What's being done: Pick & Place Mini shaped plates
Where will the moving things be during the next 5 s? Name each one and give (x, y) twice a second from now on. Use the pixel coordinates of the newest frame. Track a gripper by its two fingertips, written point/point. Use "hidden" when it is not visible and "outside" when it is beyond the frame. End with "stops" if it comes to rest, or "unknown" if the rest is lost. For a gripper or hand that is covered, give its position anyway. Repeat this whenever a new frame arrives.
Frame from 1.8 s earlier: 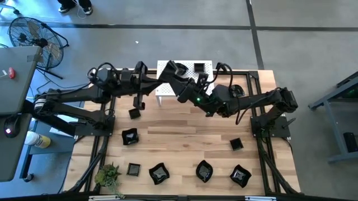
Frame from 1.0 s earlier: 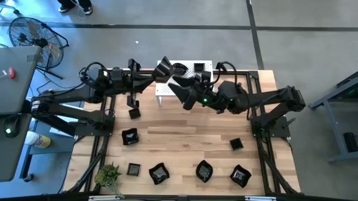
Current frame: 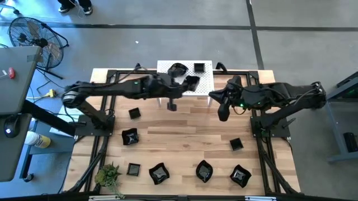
robot's left gripper: (187, 89)/(187, 89) (191, 90)/(191, 90) (191, 90)/(191, 91) (190, 90)/(190, 90) (191, 80)/(190, 83) (186, 83)/(186, 83) (174, 86)/(174, 86) (160, 90)/(160, 90) (158, 100)/(158, 100) stops
robot's right gripper: (209, 95)/(210, 94) (210, 97)/(210, 97) (212, 96)/(212, 95) (213, 95)/(213, 94) (214, 93)/(214, 93) (219, 89)/(219, 89) (217, 85)/(217, 85) (205, 101)/(205, 101) (230, 133)/(231, 132) (224, 145)/(227, 143) (209, 165)/(210, 162)

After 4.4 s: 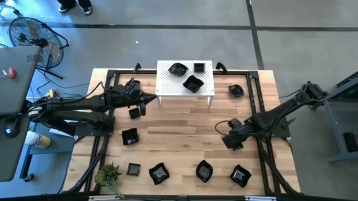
black leaf-shaped bowl: (204, 171) (204, 171) (204, 171) (202, 170) (193, 146) (183, 89) (179, 71) (176, 63) (176, 68) stops
robot's right gripper: (229, 143)/(232, 141) (210, 163)/(212, 160) (205, 168)/(207, 165) (206, 166)/(206, 166) (198, 152)/(198, 152) (194, 74)/(194, 74) (185, 60)/(185, 60) (185, 67)/(185, 67) (183, 71)/(183, 71) stops

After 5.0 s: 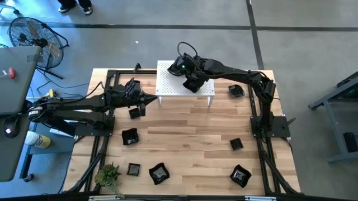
small black square dish: (134, 169) (134, 169) (134, 169) (134, 169) (134, 169) (134, 169) (134, 169) (134, 170) (133, 170) (140, 155) (167, 113)
robot's left gripper: (157, 97)/(157, 97) (157, 97)/(157, 97) (157, 95)/(157, 95) (157, 99)/(157, 99) (147, 123)/(147, 123) (133, 155)/(133, 156) (135, 160)/(134, 165) (136, 164)/(136, 167) (135, 166)/(135, 167) (138, 154)/(138, 154) (164, 107)/(164, 107)
robot's right gripper: (183, 71)/(184, 73) (182, 67)/(184, 68) (188, 66)/(189, 66) (200, 82)/(200, 82) (217, 84)/(217, 84) (218, 85)/(218, 85) (218, 85)/(218, 85) (218, 85)/(218, 84) (218, 85)/(218, 84) (217, 86)/(217, 86) (211, 93)/(211, 92)

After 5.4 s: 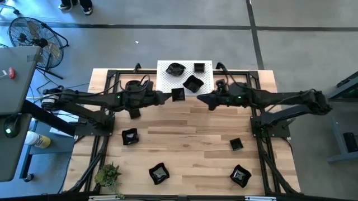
small black square dish: (178, 94) (179, 94) (180, 94) (183, 90) (191, 77) (198, 65) stops
robot's left gripper: (173, 94)/(173, 94) (174, 94)/(174, 94) (174, 94)/(174, 94) (175, 95)/(175, 95) (168, 91)/(170, 92) (164, 88)/(165, 89) (165, 90)/(165, 90) (165, 90)/(165, 90) (165, 93)/(165, 93) (165, 97)/(165, 97) (164, 101)/(164, 101)
robot's right gripper: (196, 98)/(197, 97) (186, 95)/(187, 95) (185, 95)/(186, 95) (186, 94)/(186, 94) (188, 89)/(188, 89) (203, 66)/(203, 66) (204, 67)/(204, 67) (203, 66)/(205, 66) (208, 78)/(208, 78) (223, 130)/(223, 129) (239, 163)/(239, 159)

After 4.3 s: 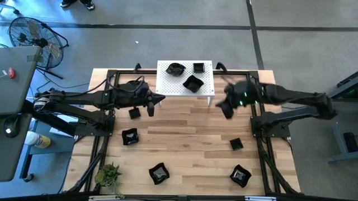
black wavy square bowl: (241, 176) (241, 176) (241, 176) (241, 176) (242, 178) (234, 174) (211, 119) (195, 82) stops
robot's left gripper: (165, 96)/(165, 96) (164, 98)/(164, 98) (164, 103)/(164, 104) stops
robot's right gripper: (215, 107)/(215, 107) (235, 154)/(235, 153) (244, 169)/(244, 165) (239, 170)/(240, 167) (239, 171)/(239, 171) (231, 166)/(231, 166) (211, 111)/(211, 111) (196, 74)/(196, 74) stops

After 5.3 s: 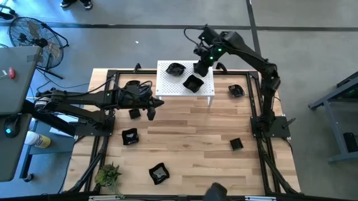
black wavy square bowl: (130, 136) (130, 136) (130, 136) (130, 136) (130, 136) (130, 136) (130, 136) (135, 138) (160, 130) (174, 128) (179, 128)
robot's left gripper: (164, 102)/(164, 102) (161, 107)/(161, 107) (150, 117)/(150, 117) (135, 122)/(135, 123) (134, 121)/(135, 125) (131, 125)/(132, 128) (130, 128)/(131, 131) (135, 131)/(135, 131) (158, 122)/(158, 122) (169, 124)/(170, 124) (173, 125)/(173, 125)
robot's right gripper: (196, 71)/(197, 71) (190, 84)/(190, 84) (208, 91)/(209, 91) (211, 90)/(212, 90) (211, 91)/(211, 91) (211, 91)/(211, 91) (211, 91)/(211, 91) (211, 91)/(211, 91) (211, 93)/(211, 93) (211, 95)/(211, 95) (211, 97)/(211, 97)

